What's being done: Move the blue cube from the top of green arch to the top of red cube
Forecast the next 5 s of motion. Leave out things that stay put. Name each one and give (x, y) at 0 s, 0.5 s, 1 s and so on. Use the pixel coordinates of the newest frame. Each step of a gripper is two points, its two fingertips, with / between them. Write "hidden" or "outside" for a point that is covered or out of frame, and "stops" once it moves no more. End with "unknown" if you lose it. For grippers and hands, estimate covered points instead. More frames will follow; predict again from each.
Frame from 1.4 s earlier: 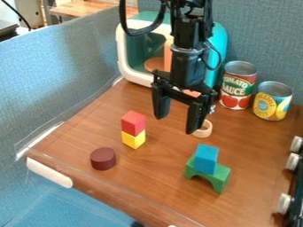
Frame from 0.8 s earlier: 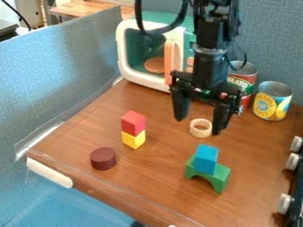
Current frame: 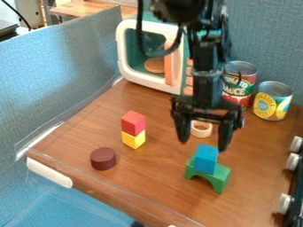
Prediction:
blue cube: (206, 159) (206, 159) (202, 159) (175, 127) (134, 95) (121, 93) (128, 98) (131, 106) (131, 109) (130, 110) (130, 111)
black robot gripper: (184, 142)/(222, 151) (186, 156)/(223, 164) (187, 159)/(216, 165) (162, 127)/(187, 134) (122, 94)/(144, 101) (111, 92)/(129, 98) (118, 96)/(135, 103) (121, 104)/(139, 111) (121, 108)/(140, 115) (119, 110)/(142, 117) (118, 111)/(144, 118)

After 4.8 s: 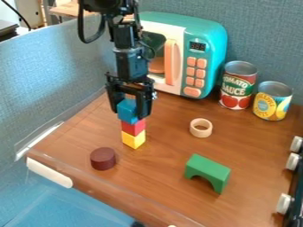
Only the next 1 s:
black robot gripper: (118, 111)/(143, 118) (122, 95)/(148, 105) (136, 94)/(163, 105)

